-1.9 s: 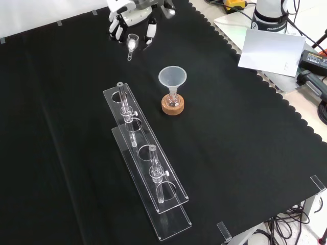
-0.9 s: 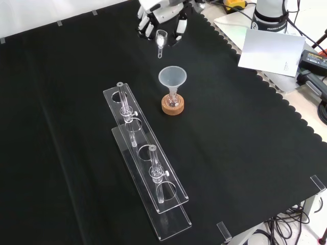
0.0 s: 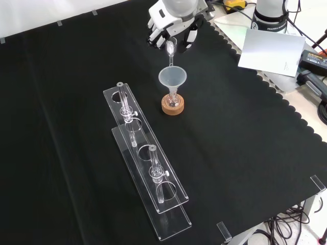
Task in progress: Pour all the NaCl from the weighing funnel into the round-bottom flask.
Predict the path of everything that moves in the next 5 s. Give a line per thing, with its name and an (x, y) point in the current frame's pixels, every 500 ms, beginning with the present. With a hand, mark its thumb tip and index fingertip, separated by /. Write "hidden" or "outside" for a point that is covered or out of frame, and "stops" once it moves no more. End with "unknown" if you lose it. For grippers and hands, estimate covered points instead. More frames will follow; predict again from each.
glass weighing funnel: (171, 50) (171, 51) (172, 52) (172, 53) (172, 54) (173, 55) (173, 56) stops
five-fingered robot hand: (180, 51)/(165, 45) (180, 51)/(165, 46) (180, 51)/(166, 47) (180, 52)/(166, 48) (181, 53)/(166, 49) (181, 53)/(166, 50) stops

